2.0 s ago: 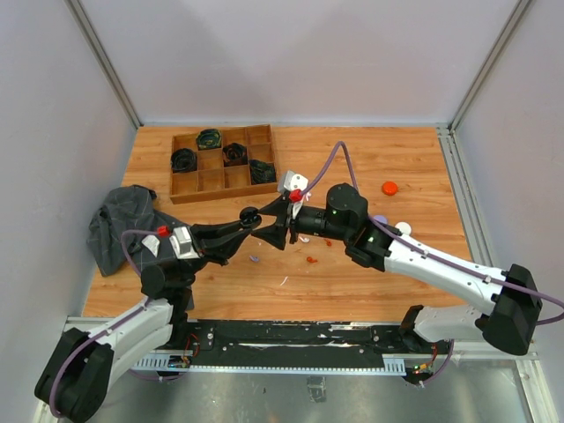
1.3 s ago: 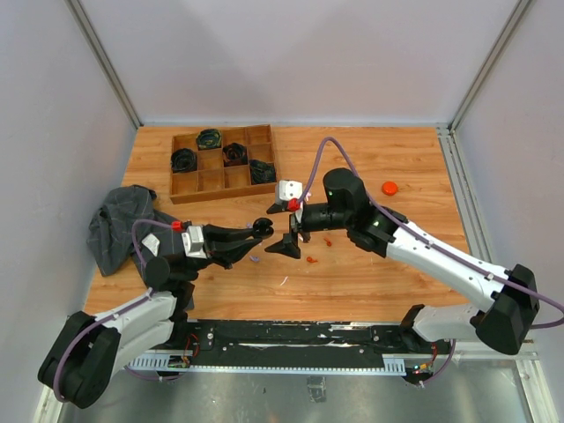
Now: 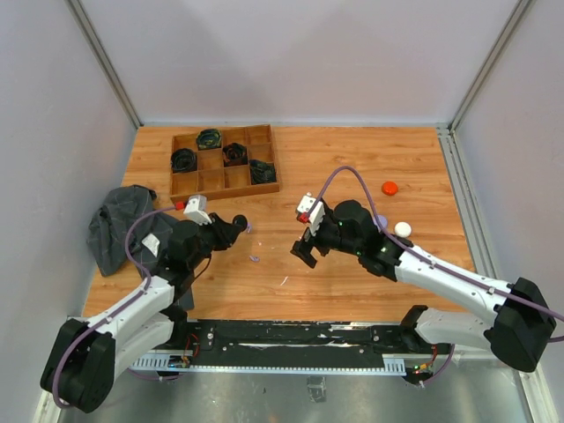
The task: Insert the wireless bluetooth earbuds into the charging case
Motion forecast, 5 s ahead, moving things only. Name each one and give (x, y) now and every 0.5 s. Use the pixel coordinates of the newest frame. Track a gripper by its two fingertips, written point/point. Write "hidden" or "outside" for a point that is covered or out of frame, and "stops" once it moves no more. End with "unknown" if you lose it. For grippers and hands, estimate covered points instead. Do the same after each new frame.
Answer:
black round charging case: (240, 223) (231, 235) stops
purple round charging case: (379, 222) (379, 222) (379, 222) (379, 222) (379, 222) (379, 222) (378, 222) (376, 221) (375, 219) hidden (300, 214)
robot's left gripper: (236, 226)/(240, 226) (228, 238)/(232, 236) (215, 244)/(229, 236) (198, 229)/(224, 217) (203, 226)/(227, 219) (207, 224)/(232, 219) (207, 224)/(232, 220) (208, 224)/(233, 220) (218, 225)/(241, 223) (233, 218)/(254, 218) (250, 219)/(267, 219)
robot's right gripper: (291, 250)/(305, 221) (298, 244)/(317, 217) (298, 240)/(319, 214) (317, 228)/(343, 210) (352, 209)/(382, 204) (365, 215)/(395, 223) (372, 216)/(393, 228) (374, 217)/(386, 226) (363, 212)/(377, 217) (322, 207)/(336, 203) (292, 223)/(299, 209)

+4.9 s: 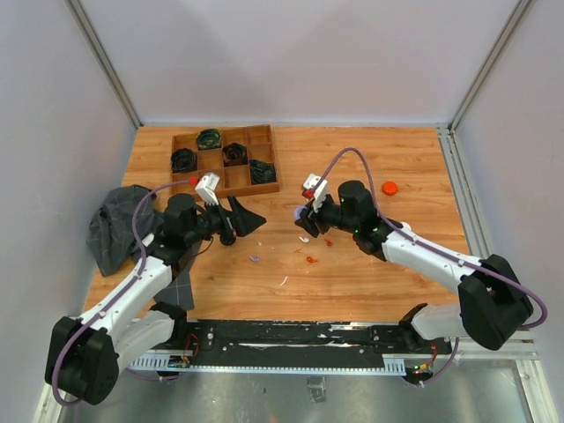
purple round charging case: (301, 213) (289, 223) (279, 232) (276, 229) (270, 219) (272, 220) (269, 218) (268, 218) (266, 216) (271, 221) (284, 230)
robot's left gripper: (247, 219)/(265, 219) (260, 223)/(274, 221) (268, 226)/(279, 225) (272, 224)/(275, 224) (264, 217)/(267, 215) (268, 219)/(271, 216) (262, 217)/(265, 214) (262, 217)/(265, 213) (259, 214)/(263, 212) (267, 217)/(272, 220) (281, 227)/(284, 233)
robot's right gripper: (295, 221)/(304, 208) (281, 236)/(284, 219) (274, 238)/(275, 220) (273, 238)/(274, 218) (274, 243)/(279, 212) (266, 236)/(272, 215) (265, 231)/(270, 218) (266, 224)/(270, 217) (272, 230)/(283, 206) (286, 235)/(293, 208) (286, 242)/(287, 223)

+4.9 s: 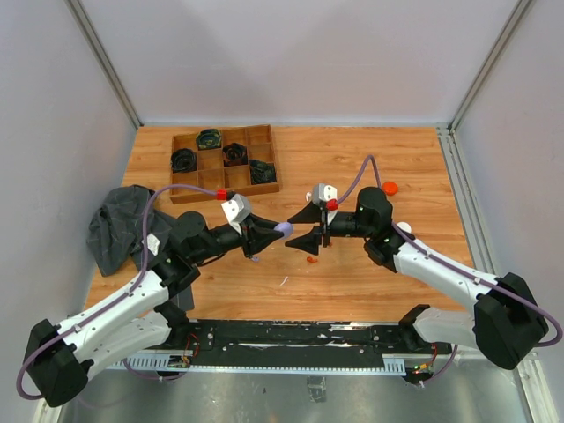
purple round charging case: (284, 230) (287, 234) (289, 233) (290, 232) (290, 232) (293, 234) (300, 238) (302, 232) stops
robot's left gripper: (281, 227)/(283, 232) (285, 231)/(288, 237) (282, 222)/(289, 241) (278, 218)/(288, 236) (272, 209)/(285, 225) (262, 207)/(281, 221) (251, 234)/(275, 239) (254, 249)/(277, 254) (253, 255)/(276, 259) (251, 262)/(271, 264) (252, 254)/(266, 256)
robot's right gripper: (285, 242)/(287, 222) (287, 242)/(286, 234) (288, 240)/(288, 233) (289, 240)/(288, 233) (290, 241)/(290, 234) (293, 241)/(294, 234) (299, 247)/(301, 241) (300, 240)/(303, 235) stops

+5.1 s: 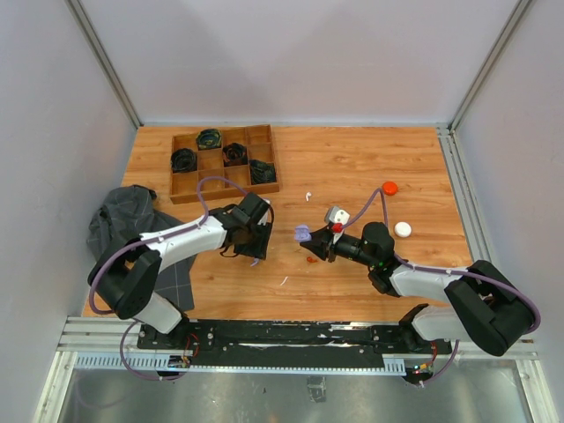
purple round charging case: (302, 234) (302, 234) (303, 234) (303, 233) (303, 232) (303, 228) (300, 223) stops
purple earbud: (255, 262) (255, 262) (254, 263) (254, 261) (255, 259) hidden (282, 215) (290, 216) (295, 218) stops
robot's left gripper: (252, 254)/(265, 257) (253, 256)/(262, 259) (254, 259)/(260, 261) (255, 259)/(259, 260) (259, 245)/(263, 246) (272, 224)/(276, 225) (281, 218)/(284, 219) (289, 217)/(291, 219) stops
robot's right gripper: (301, 242)/(303, 236) (301, 242)/(304, 237) (301, 242)/(304, 236) (302, 242)/(304, 236) (302, 241)/(305, 235) (301, 236)/(304, 231) (298, 232)/(300, 226) (295, 228)/(297, 222) stops

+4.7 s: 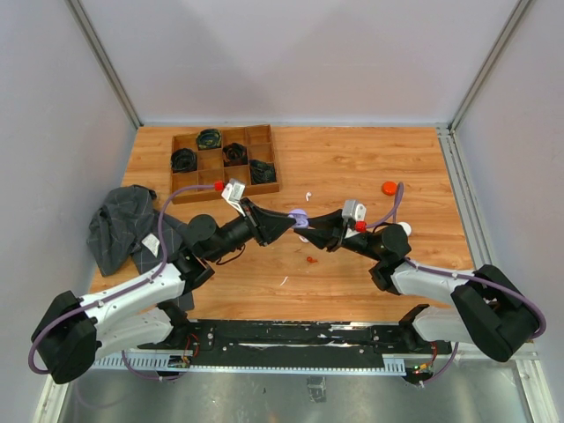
purple earbud: (295, 219) (299, 221) (302, 224) (304, 226) (304, 226) (304, 227) (304, 227) (304, 227) (304, 226) (302, 224) (298, 222)
purple earbud: hidden hidden hidden hidden hidden (249, 227) (249, 229) (250, 233) hidden hidden (293, 214)
robot's left gripper: (292, 216)/(295, 218) (286, 217)/(293, 221) (263, 213)/(277, 216) (247, 217)/(264, 217) (243, 219)/(255, 219) (245, 223)/(254, 224) (246, 224)/(255, 224) (248, 231)/(253, 232) (257, 218)/(261, 218) (275, 209)/(278, 210) (289, 211)/(292, 213)
robot's right gripper: (295, 227)/(297, 221) (296, 227)/(298, 221) (302, 230)/(305, 223) (304, 230)/(307, 224) (304, 230)/(308, 224) (305, 231)/(308, 226) (305, 232)/(308, 226) (305, 232)/(308, 226) (305, 231)/(308, 225) (300, 230)/(303, 224) (295, 225)/(299, 219)

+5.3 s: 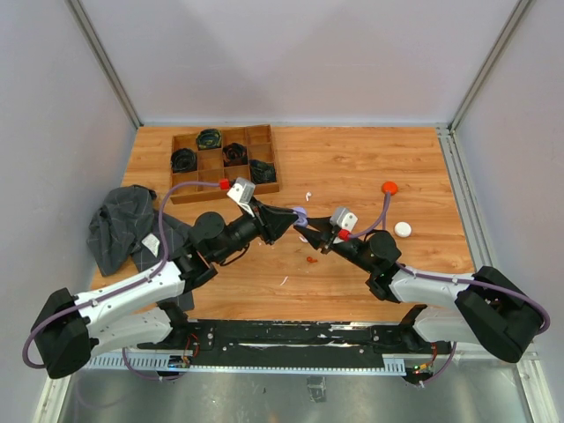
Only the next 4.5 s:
robot's left gripper: (294, 211)/(297, 214) (295, 209)/(299, 212) (297, 207)/(300, 210) (296, 210)/(300, 212) (294, 211)/(299, 214) (295, 212)/(301, 216) (295, 218)/(302, 222) (296, 223)/(304, 228) (290, 213)/(304, 219) (297, 217)/(308, 223)

